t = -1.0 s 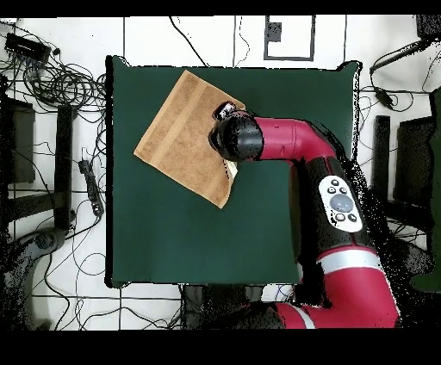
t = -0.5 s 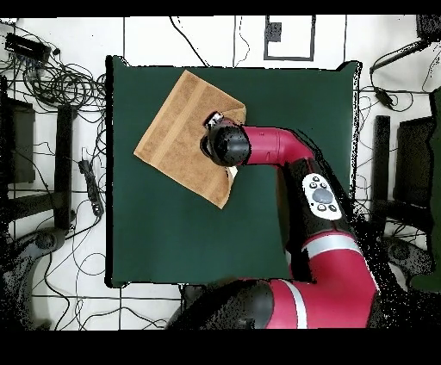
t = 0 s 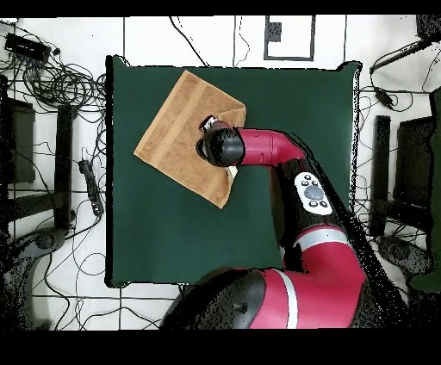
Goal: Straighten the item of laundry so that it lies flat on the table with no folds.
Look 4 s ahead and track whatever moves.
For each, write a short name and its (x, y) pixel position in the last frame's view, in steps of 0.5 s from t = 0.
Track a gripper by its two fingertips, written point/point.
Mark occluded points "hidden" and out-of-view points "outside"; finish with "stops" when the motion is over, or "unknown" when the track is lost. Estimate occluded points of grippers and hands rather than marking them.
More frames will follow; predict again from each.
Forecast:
tan towel: (192, 138) (193, 137) (193, 137) (193, 136) (193, 136) (195, 137) (214, 138) (248, 138) (249, 138)
gripper: (210, 124)/(219, 133) (212, 122)/(221, 131) (213, 121)/(221, 131) (219, 128)/(221, 130) (221, 129)/(221, 129) (227, 130)/(227, 130) (277, 132)/(277, 132) (322, 147)/(327, 157) (328, 149)/(332, 160)

